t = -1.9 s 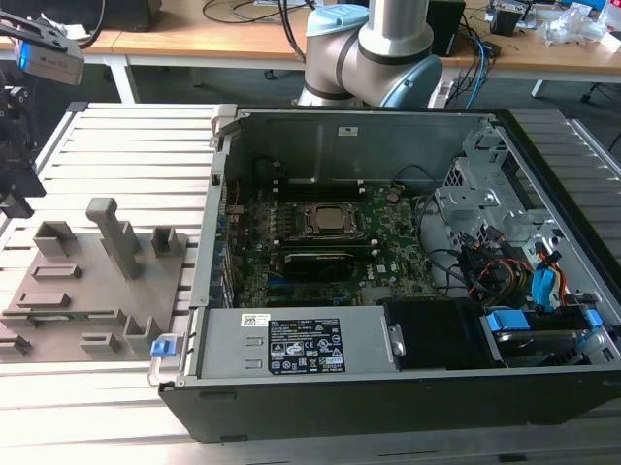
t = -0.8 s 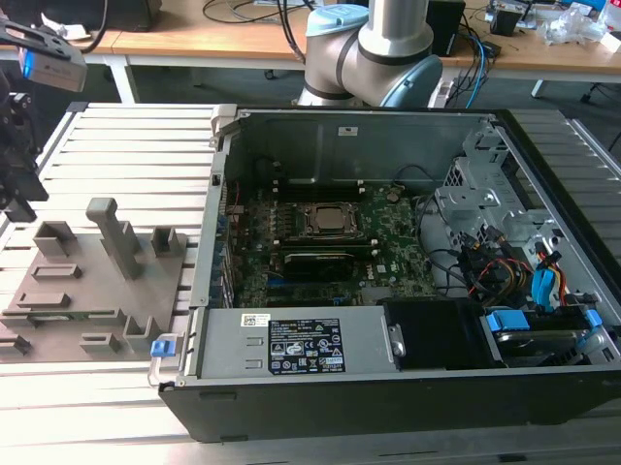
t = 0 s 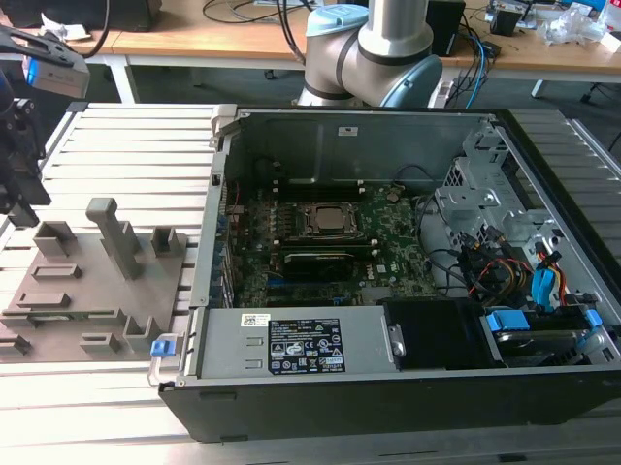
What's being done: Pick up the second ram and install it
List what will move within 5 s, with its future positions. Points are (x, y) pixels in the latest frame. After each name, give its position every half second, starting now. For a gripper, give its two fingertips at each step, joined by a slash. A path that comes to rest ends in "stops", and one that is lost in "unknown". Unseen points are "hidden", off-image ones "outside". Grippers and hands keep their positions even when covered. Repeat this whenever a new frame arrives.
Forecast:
gripper: (46, 218)/(37, 237) (48, 222)/(39, 240) (50, 224)/(41, 243) (51, 227)/(43, 245) (52, 228)/(44, 247) (55, 231)/(46, 250) (56, 234)/(48, 253) (58, 237)/(50, 256) (60, 241)/(52, 259) (62, 244)/(54, 262) (63, 246)/(55, 265)

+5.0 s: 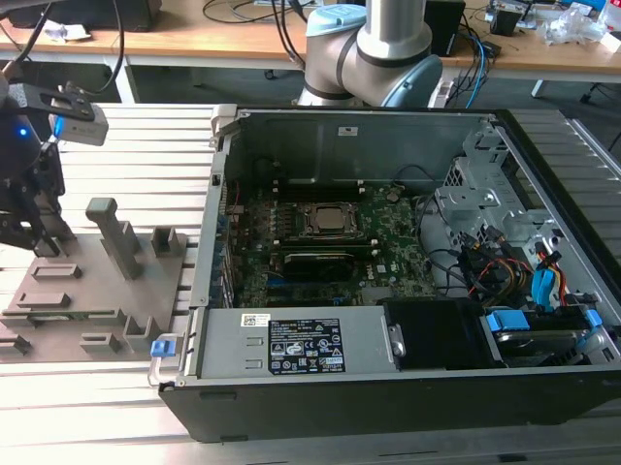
gripper: (63, 246)/(55, 265) (61, 257)/(53, 276) (54, 266)/(46, 285) (47, 271)/(39, 291) (48, 274)/(40, 293) (50, 277)/(42, 297) (50, 283)/(42, 303) (52, 291)/(44, 311) (54, 295)/(47, 314) (56, 297)/(48, 316) (58, 300)/(50, 320)

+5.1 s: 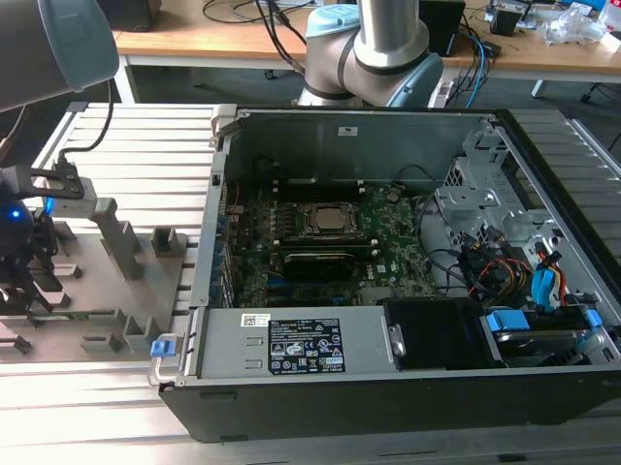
gripper: (58, 301)/(51, 320) (60, 304)/(52, 323) (61, 309)/(54, 329) (63, 312)/(56, 332) (68, 316)/(62, 335) (71, 316)/(66, 334) (72, 317)/(67, 335) (72, 317)/(67, 335) (70, 324)/(69, 327) stops

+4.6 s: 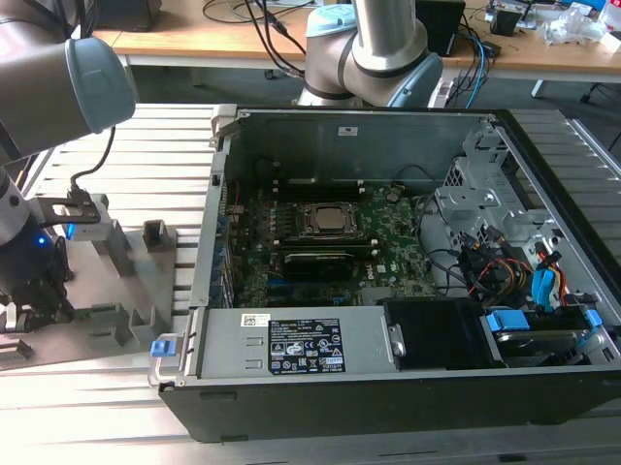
green RAM stick: (59, 315) (59, 315) (58, 314) (57, 312) (55, 310) (52, 308) (51, 306) (48, 303) (47, 300) (44, 297) (41, 294)
gripper: (70, 324)/(69, 327) (70, 325)/(69, 327) (70, 325)/(69, 327) (69, 323)/(68, 326) (66, 320)/(65, 323) (64, 318)/(63, 321) (63, 316)/(62, 319) (61, 314)/(60, 317) (58, 311)/(57, 314) (55, 308)/(54, 311) (53, 305)/(52, 308)

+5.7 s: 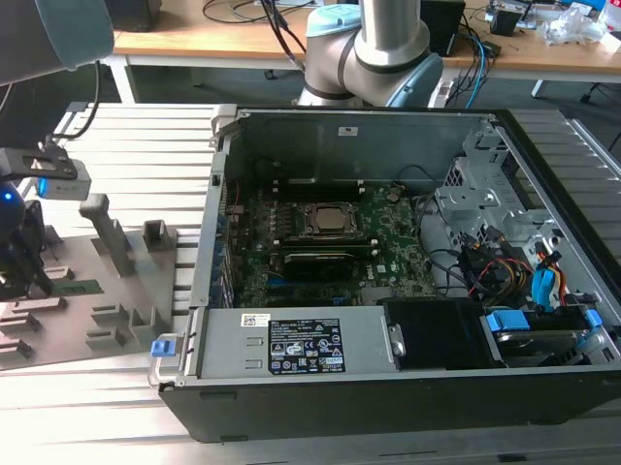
green RAM stick: (38, 290) (35, 285) (31, 281) (28, 276) (25, 272) (21, 267) (17, 262) (11, 253) (5, 245) (0, 237) (0, 230)
gripper: (49, 301)/(48, 304) (46, 297)/(45, 300) (42, 293)/(41, 296) (39, 289)/(38, 292) (35, 285)/(34, 288) (31, 279)/(29, 282) (27, 275)/(26, 278) (23, 270)/(22, 273) (17, 264)/(16, 267) (9, 254)/(8, 257) (2, 246)/(0, 249)

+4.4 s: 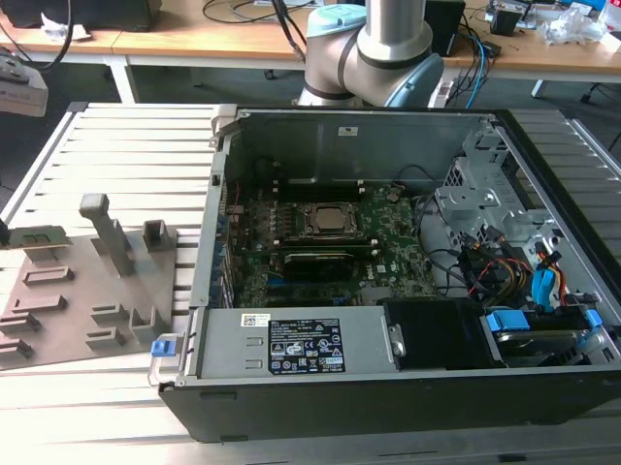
green RAM stick: (0, 238) (0, 231) (0, 224) (0, 218) (0, 213) (0, 207) (0, 200) (3, 192) (17, 185) (32, 179) (46, 172)
gripper: (12, 258)/(11, 261) (3, 247)/(2, 250) outside outside outside outside outside outside outside (8, 212)/(7, 215) (44, 194)/(43, 197)

